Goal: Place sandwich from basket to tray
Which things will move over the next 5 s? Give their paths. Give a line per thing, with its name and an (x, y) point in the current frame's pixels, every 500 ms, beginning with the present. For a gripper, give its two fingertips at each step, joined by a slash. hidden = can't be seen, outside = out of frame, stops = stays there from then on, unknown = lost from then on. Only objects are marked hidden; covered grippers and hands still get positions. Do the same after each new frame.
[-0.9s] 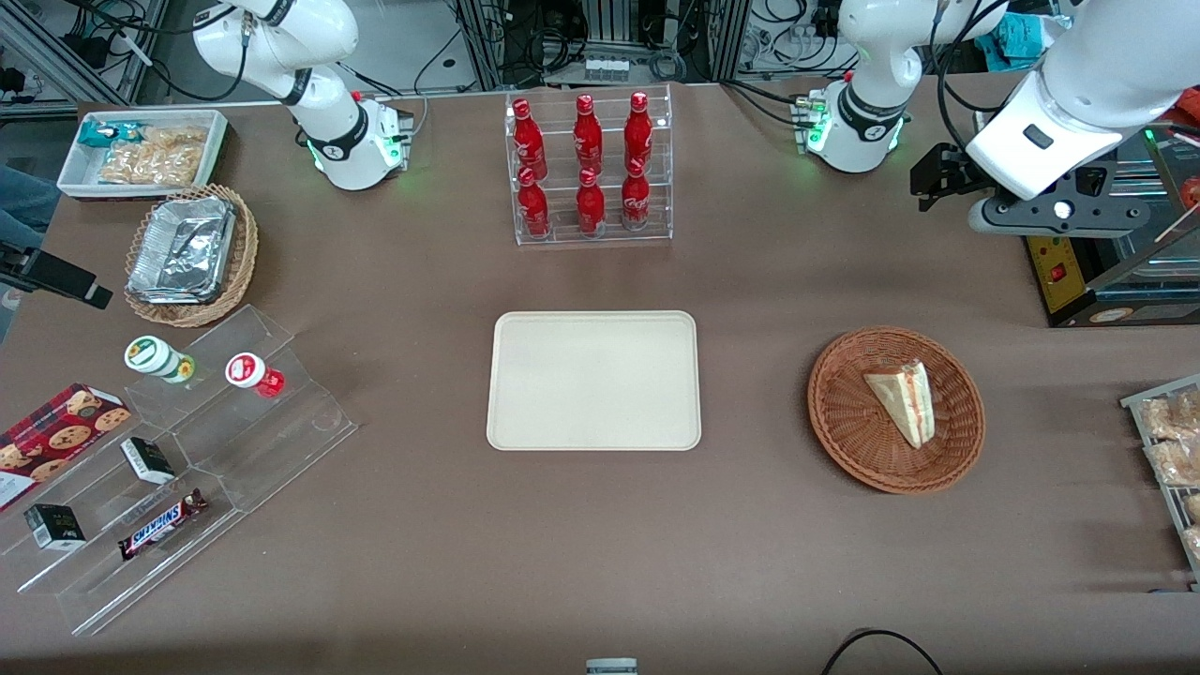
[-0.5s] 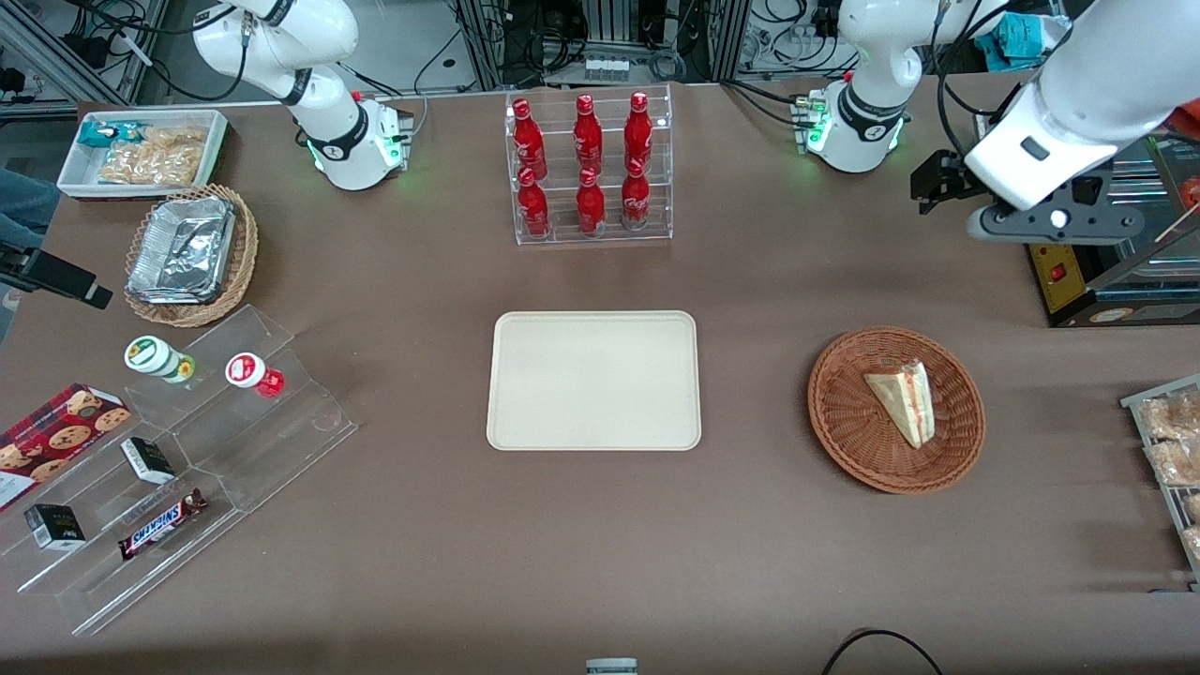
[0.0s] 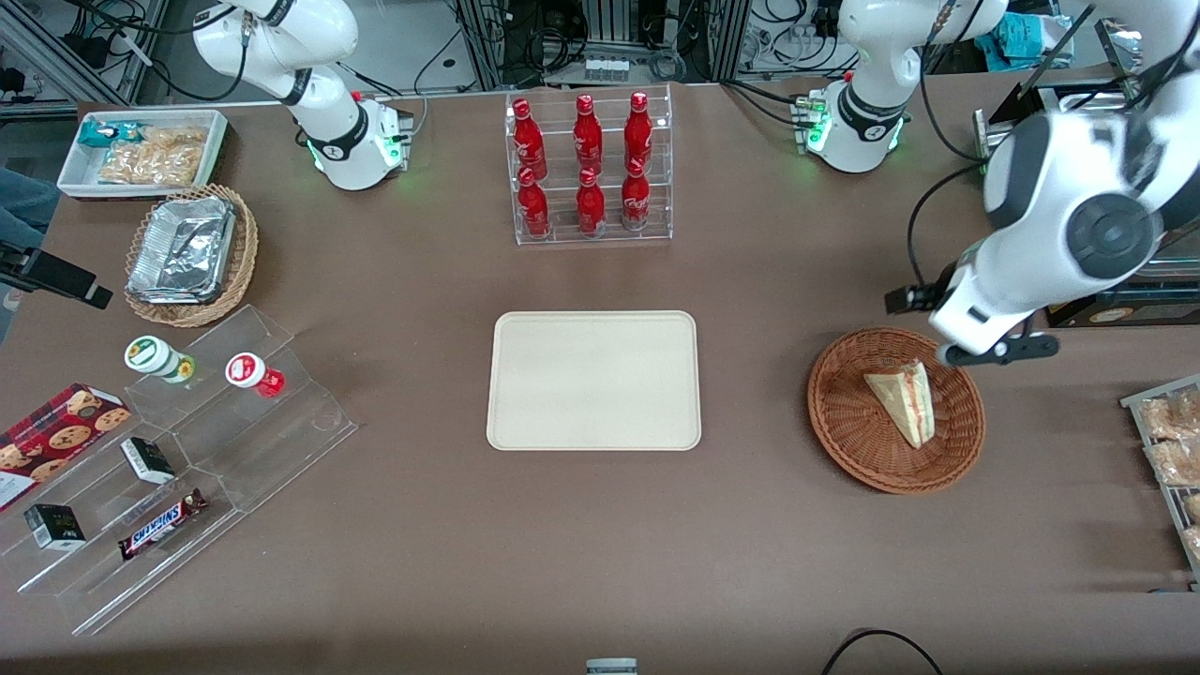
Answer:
triangular sandwich: (904, 399) (904, 399) (903, 402) (898, 406) (853, 400) (698, 381) (609, 380) (591, 383) stops
gripper: (897, 308)/(960, 300) (879, 360)/(927, 341) (877, 381)/(921, 360) (886, 392)/(907, 381) (852, 374)/(867, 370) (697, 334)/(706, 333) (598, 354)/(607, 353) (589, 364)/(624, 363) (657, 362)/(718, 351) (852, 313)/(927, 307) (922, 257)/(1004, 255)

